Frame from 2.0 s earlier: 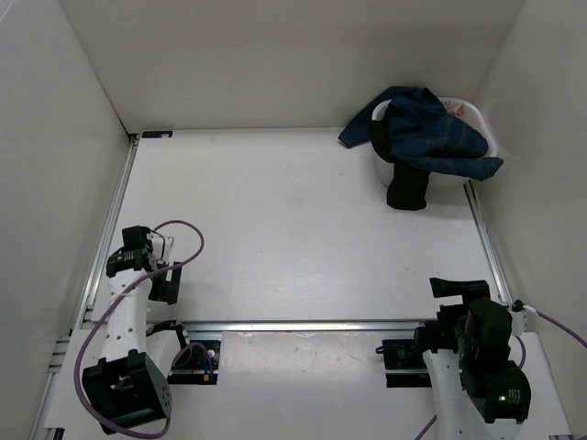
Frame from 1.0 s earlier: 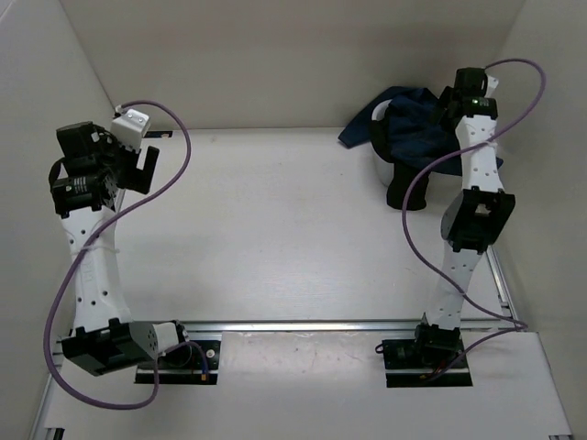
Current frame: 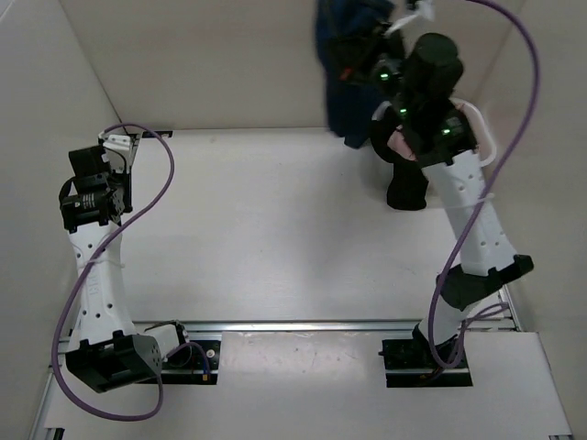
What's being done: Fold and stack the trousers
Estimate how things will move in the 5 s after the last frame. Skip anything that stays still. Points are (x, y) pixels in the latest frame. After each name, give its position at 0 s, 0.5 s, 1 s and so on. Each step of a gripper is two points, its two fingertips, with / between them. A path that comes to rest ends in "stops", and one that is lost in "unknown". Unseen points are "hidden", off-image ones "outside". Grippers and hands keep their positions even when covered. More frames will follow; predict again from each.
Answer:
dark blue jeans: (356, 64) (215, 221) (293, 272) (297, 271) (307, 258) (280, 214) (302, 228) (301, 233) (301, 235) (305, 238) (305, 238)
robot's left gripper: (110, 199)/(122, 200) (79, 188)/(107, 186) (125, 263)/(148, 274) (127, 312)/(148, 329) (138, 322)/(138, 322) (111, 218)/(117, 221) (129, 285)/(154, 301) (115, 239)/(140, 248) (126, 251)/(126, 251) (118, 241)/(133, 247) (137, 246)/(145, 249)
robot's right gripper: (331, 42)/(331, 42) (277, 135)/(277, 135) (354, 241)/(380, 247) (355, 206)/(384, 217) (365, 225)/(365, 225) (390, 142)/(390, 142) (408, 258)/(408, 258) (419, 264)/(419, 264) (425, 264)/(425, 264) (434, 267)/(434, 267) (435, 268)/(435, 268)

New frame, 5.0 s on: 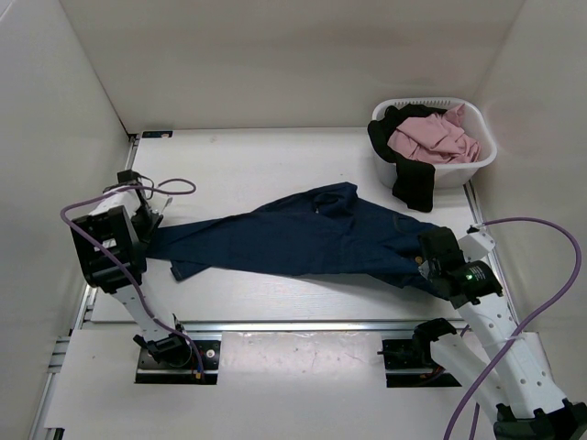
dark blue jeans: (305, 238) (305, 238) (298, 246) (299, 249) (297, 249) (291, 236) (291, 241) (295, 273) (295, 273) (293, 272) (288, 269)
robot's left gripper: (138, 246)/(145, 249) (140, 250)/(140, 250) (130, 213)/(130, 213) (124, 230)/(146, 231) (138, 249)/(139, 249) (111, 197)/(111, 197) (117, 292)/(117, 292) (94, 278)/(114, 281) (167, 245)/(184, 253) (175, 243)/(175, 243) (150, 195)/(150, 195)
robot's right gripper: (435, 268)/(435, 268) (435, 270)/(435, 270) (440, 284)/(440, 284) (437, 288)/(437, 288) (432, 279)/(432, 279) (430, 162)/(430, 162) (442, 286)/(442, 287) (445, 270)/(460, 297) (425, 241)/(446, 262) (420, 265)/(427, 272) (409, 242)/(409, 242)

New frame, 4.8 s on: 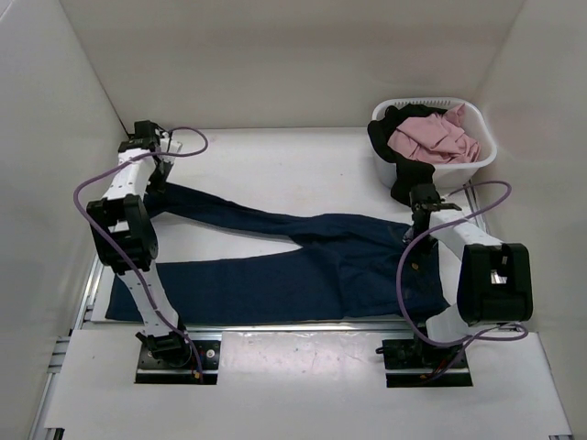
robot's left gripper: (154, 195)/(154, 195) (148, 212)/(148, 212) (127, 203)/(150, 211) (115, 233)/(139, 233) (136, 231)/(136, 231) (113, 211)/(135, 211) (134, 233)/(134, 233) (131, 227)/(131, 227) (119, 222)/(119, 222) (98, 183)/(98, 183) (108, 204)/(108, 204)
robot's right gripper: (414, 251)/(414, 251) (415, 255)/(415, 255) (424, 237)/(444, 255) (419, 235)/(436, 252) (428, 239)/(428, 239) (426, 230)/(439, 240) (421, 220)/(436, 233) (442, 192)/(454, 208) (425, 225)/(432, 238) (436, 222)/(436, 222) (441, 223)/(450, 236)

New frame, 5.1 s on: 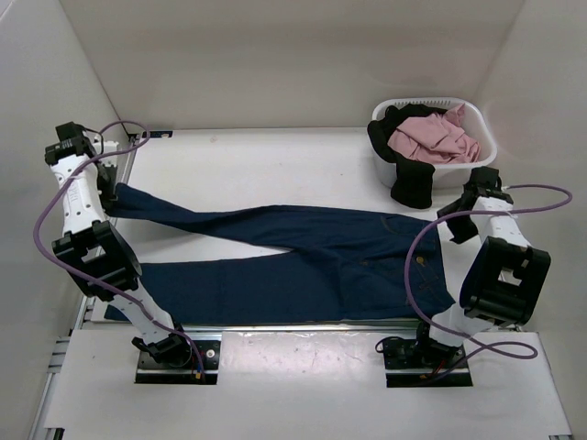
dark blue jeans: (282, 262) (282, 262) (281, 259) (282, 256) (287, 278) (287, 278) (287, 278) (287, 271) (291, 282) (293, 290) (293, 293)
robot's left gripper: (110, 208)/(110, 208) (114, 213)/(114, 213) (106, 198)/(106, 198) (92, 188)/(92, 188) (121, 269)/(121, 269) (121, 259)/(121, 259) (117, 254)/(117, 254) (90, 206)/(90, 206) (83, 272)/(83, 272) (83, 282)/(83, 282) (95, 305)/(95, 305)
robot's right gripper: (441, 223)/(452, 238) (427, 213)/(433, 230) (430, 218)/(430, 218) (450, 228)/(450, 228) (435, 275)/(440, 297) (422, 263)/(425, 288) (427, 262)/(427, 262) (465, 196)/(465, 196) (449, 271)/(449, 271) (447, 289)/(447, 289) (450, 303)/(450, 303)

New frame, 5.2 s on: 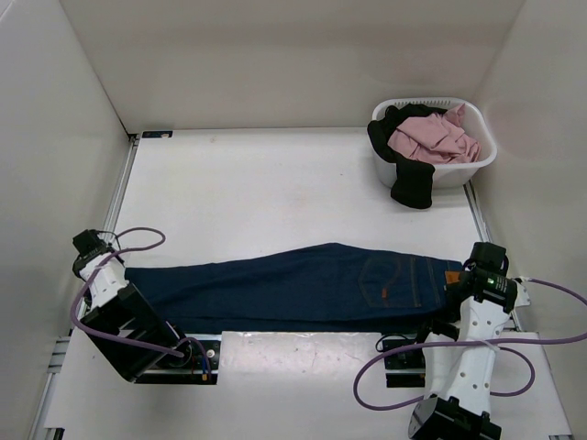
dark blue jeans: (293, 293) (293, 293) (293, 293) (296, 285) (300, 272) (304, 259) (304, 257) (302, 255) (288, 257) (268, 260) (251, 265)
robot's left gripper: (96, 311)/(96, 311) (91, 308)/(91, 308) (73, 301)/(95, 305) (115, 299)/(129, 302) (126, 276)/(138, 277) (134, 265)/(146, 267) (134, 265)/(146, 267) (134, 267)/(147, 269) (137, 270)/(150, 272) stops
robot's right gripper: (451, 306)/(451, 306) (455, 303)/(455, 303) (454, 282)/(465, 310) (414, 277)/(424, 287) (419, 262)/(430, 272) (426, 215)/(446, 237) (440, 246)/(454, 272) (448, 252)/(448, 252) (442, 203)/(443, 204) (302, 232)/(303, 232) (278, 244)/(279, 243)

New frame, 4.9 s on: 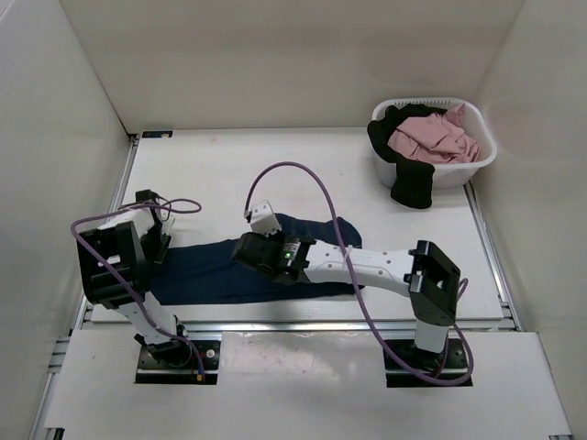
dark blue jeans: (251, 265) (260, 267) (278, 269) (295, 270) (288, 271) (282, 266) (265, 264) (242, 268) (237, 271) (242, 272) (242, 272)
robot's left gripper: (139, 270)/(152, 274) (136, 262)/(150, 265) (170, 198)/(184, 206) (326, 233)/(332, 245) (332, 243)/(338, 254) (319, 225)/(327, 239) (217, 270)/(228, 281) (195, 252)/(207, 257) (189, 266)/(200, 269) (168, 243)/(182, 246) (218, 249)/(229, 257)
robot's right gripper: (278, 247)/(279, 247) (356, 216)/(357, 217) (410, 243)/(412, 243) (438, 259)/(439, 260) (442, 262)/(443, 263) (415, 217)/(416, 217) (338, 202)/(339, 202) (273, 229)/(274, 228) (252, 247)/(253, 247) (207, 268)/(224, 250) (320, 232)/(320, 232)

